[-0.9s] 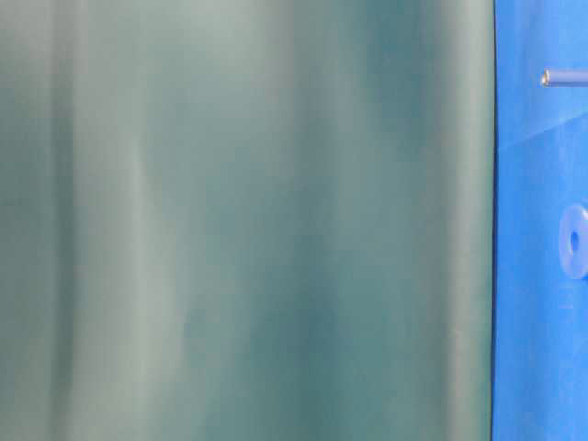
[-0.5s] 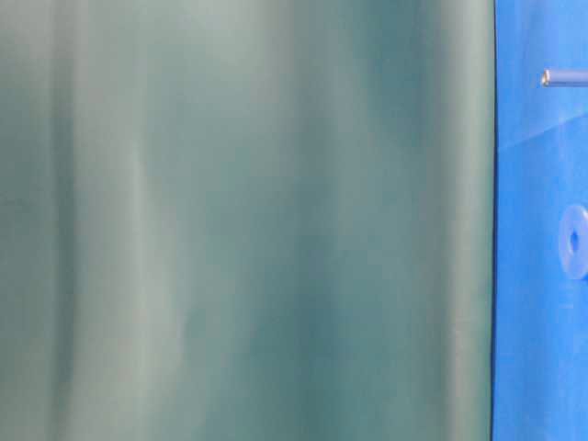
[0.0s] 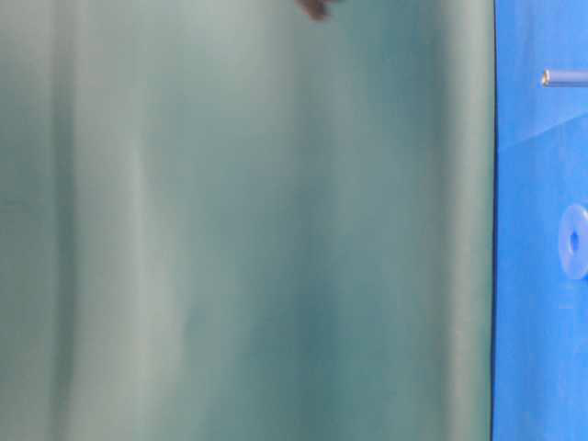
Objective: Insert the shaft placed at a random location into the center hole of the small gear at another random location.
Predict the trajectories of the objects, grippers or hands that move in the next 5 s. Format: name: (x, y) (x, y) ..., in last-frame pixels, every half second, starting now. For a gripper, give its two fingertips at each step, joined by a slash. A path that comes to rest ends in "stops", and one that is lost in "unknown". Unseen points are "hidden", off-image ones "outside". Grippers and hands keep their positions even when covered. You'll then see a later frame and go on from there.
metal shaft: (579, 78) (579, 78) (579, 78) (576, 78) (557, 79) (500, 79) (500, 143) (502, 232) (531, 236) (536, 241) (482, 245)
black robot gripper: (322, 17)/(315, 13) (516, 72)/(480, 69) (574, 92)/(538, 87) (551, 95)/(542, 92) (530, 95)/(522, 92) (474, 95)/(467, 92) (472, 160)/(466, 156) (473, 249)/(467, 245) (501, 255)/(494, 251) (505, 268)/(498, 263) (451, 266)/(445, 261)

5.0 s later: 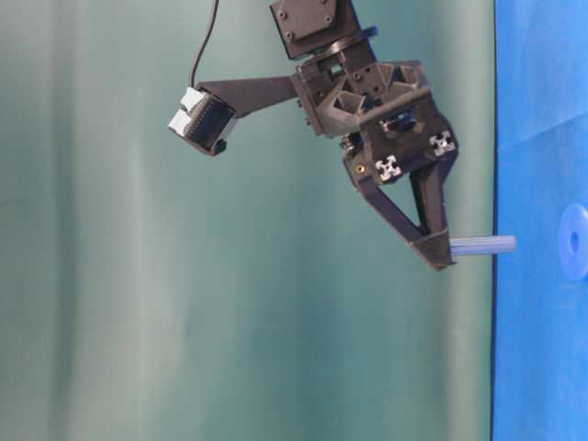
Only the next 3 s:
metal shaft: (478, 245) (521, 245) (558, 244) (568, 245) (579, 245) (586, 245) (586, 245)
black robot gripper: (447, 266)/(441, 261) (491, 266)/(484, 261) (529, 267)/(520, 261) (546, 268)/(526, 255) (563, 268)/(533, 250) (562, 267)/(527, 246) (481, 256)/(467, 247)

